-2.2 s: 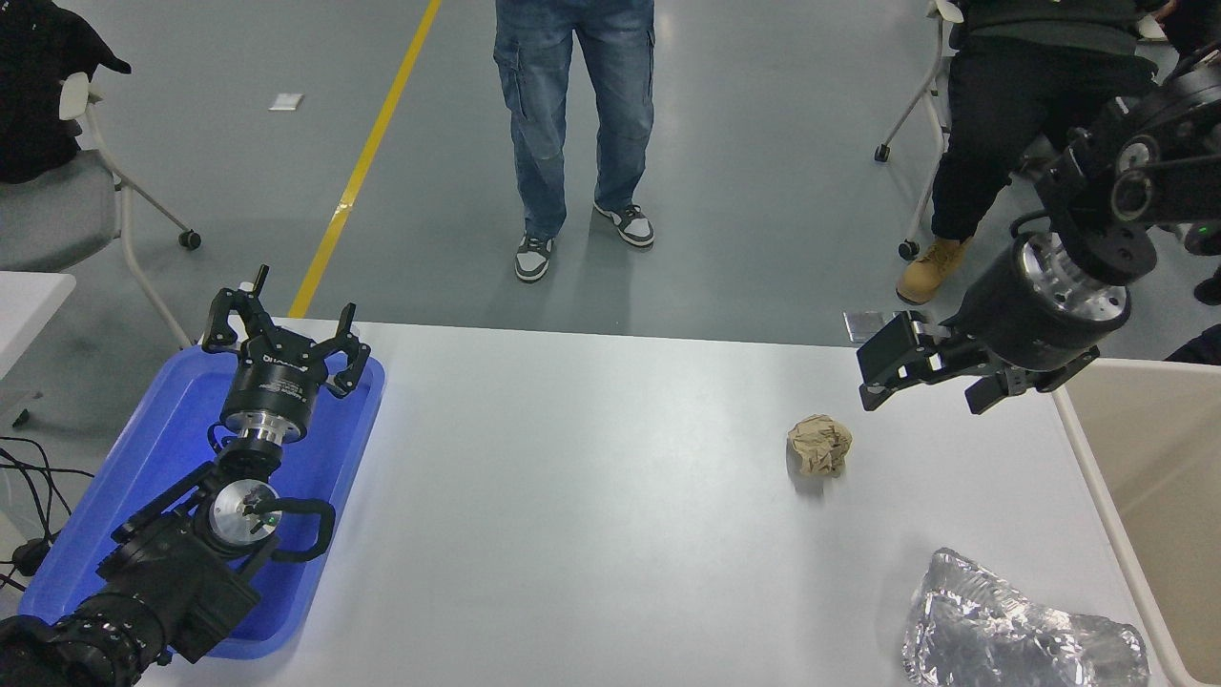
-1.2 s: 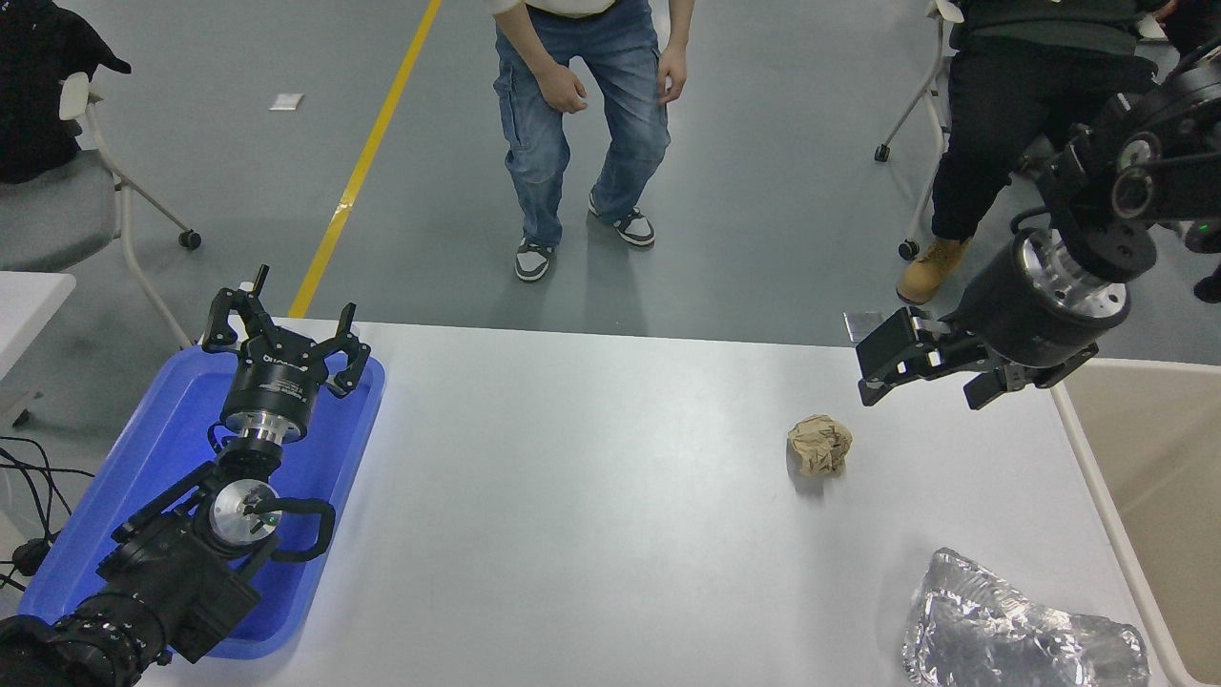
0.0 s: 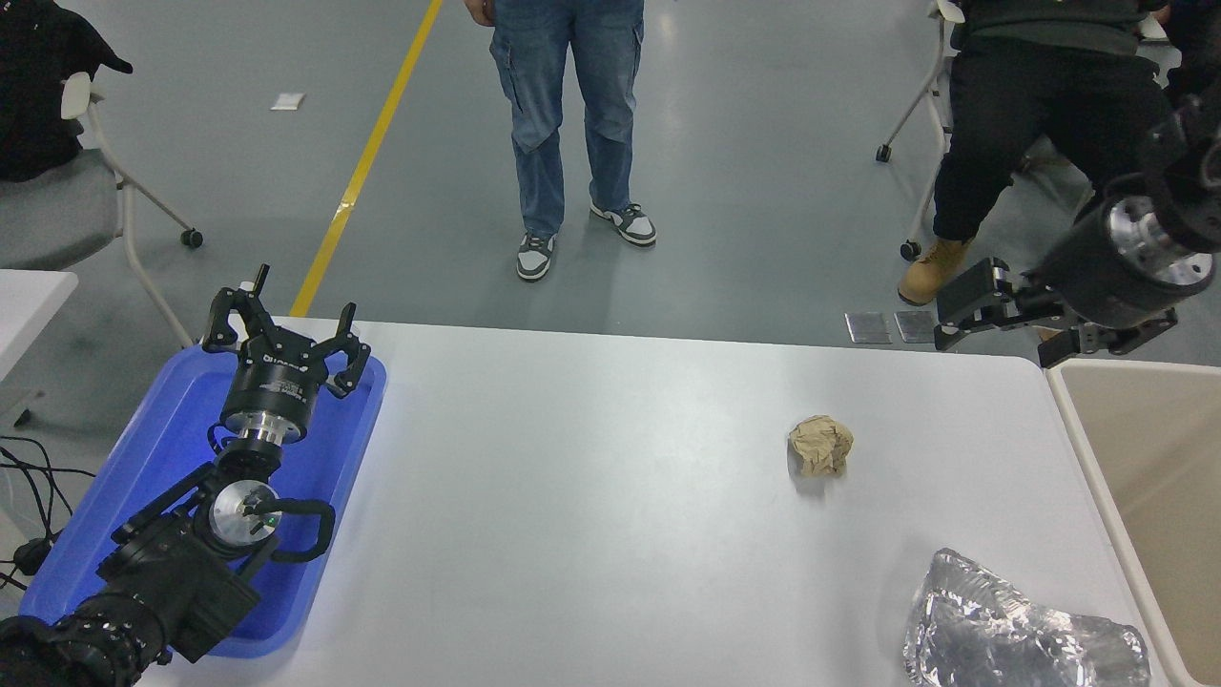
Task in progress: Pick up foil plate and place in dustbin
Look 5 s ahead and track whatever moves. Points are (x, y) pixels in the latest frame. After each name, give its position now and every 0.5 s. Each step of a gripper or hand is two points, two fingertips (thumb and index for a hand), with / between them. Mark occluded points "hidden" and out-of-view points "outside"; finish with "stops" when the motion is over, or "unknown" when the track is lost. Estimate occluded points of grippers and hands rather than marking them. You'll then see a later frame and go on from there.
crumpled foil plate: (1021, 637) (1021, 637) (1021, 637) (1021, 637) (1021, 637) (1021, 637) (1024, 640) (1038, 646) (1055, 633) (1065, 560) (1050, 467)
standing person's left hand (as seen in image): (490, 17)/(488, 27) (490, 18)/(488, 27) (488, 19)/(486, 29) (489, 19)/(487, 29) (490, 21)/(488, 30) (490, 23)/(488, 32) (490, 23)/(488, 32) (483, 23)/(482, 33) (461, 26)/(461, 37) (454, 35)/(453, 47) (506, 49)/(504, 62)
robot's right gripper: (938, 344)/(1034, 359) (1071, 377)/(1177, 404) (1176, 516)/outside (1146, 623)/outside (1132, 669)/outside outside outside outside (1153, 683)/(1153, 683) (1171, 596)/(1171, 596) (1159, 479)/(1159, 479)

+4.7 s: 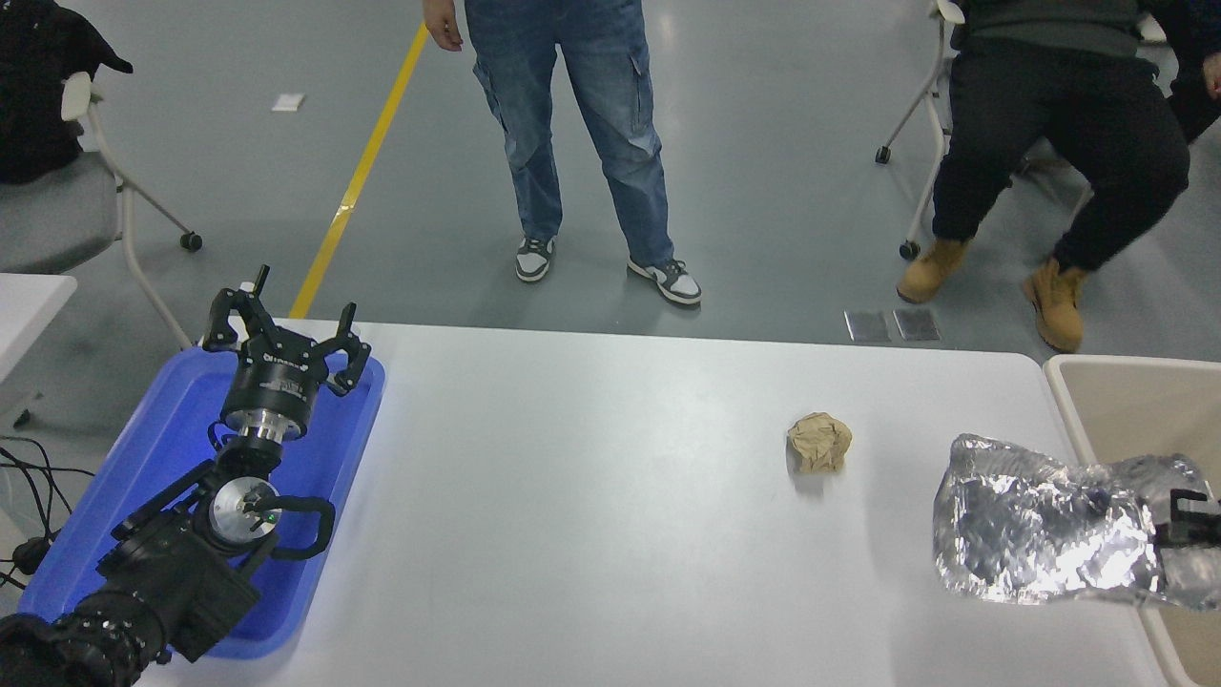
crumpled foil plate: (1068, 523) (1038, 429) (1039, 361) (1094, 342) (1193, 347) (1211, 395) (1204, 443) (1200, 461) hidden hidden hidden
standing person's left hand (as seen in image): (458, 40)/(456, 52) (539, 56)/(537, 68) (608, 90)/(605, 103) (656, 131)/(651, 145) (711, 138)/(703, 151) (787, 147)/(777, 162) (805, 139)/(796, 153) stops
standing person's right hand (as seen in image): outside outside (781, 15)/(784, 23) (843, 43)/(839, 57) (940, 72)/(937, 89) (1021, 96)/(1016, 115) (1038, 103)/(1030, 120) stops
seated person's right hand (as seen in image): outside outside outside outside outside outside outside outside (1089, 57)/(1087, 74) (1089, 111)/(1084, 137) (1106, 141)/(1097, 168)
robot's right gripper: (1169, 555)/(1169, 555) (1143, 429)/(1143, 429) (1104, 351)/(1104, 351) (1201, 353)/(1201, 353) outside outside outside outside outside (1203, 322)/outside (980, 227)/(1058, 250)

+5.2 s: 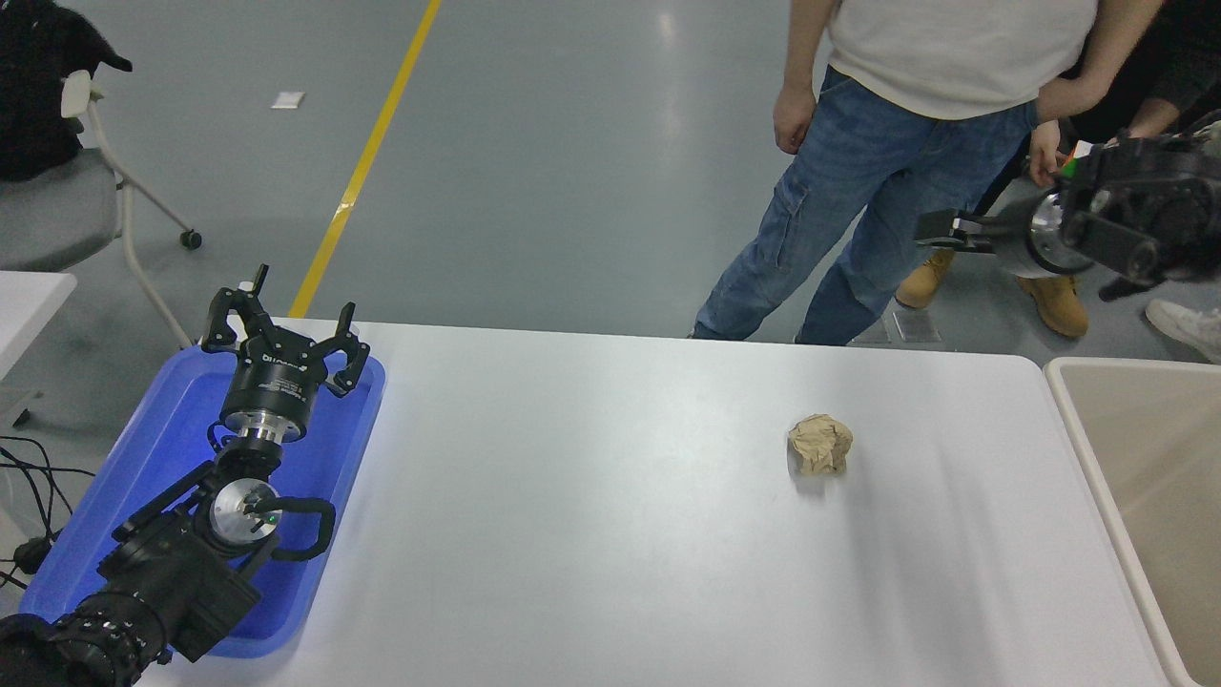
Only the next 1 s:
seated person's left hand (as seen in image): (1059, 162)/(1049, 185) (1078, 123)/(1072, 136) outside
seated person's right hand (as seen in image): (1116, 141)/(1106, 166) (1108, 102)/(1118, 123) outside
robot's right gripper: (924, 244)/(1002, 260) (889, 330)/(975, 340) (903, 346)/(1000, 355)

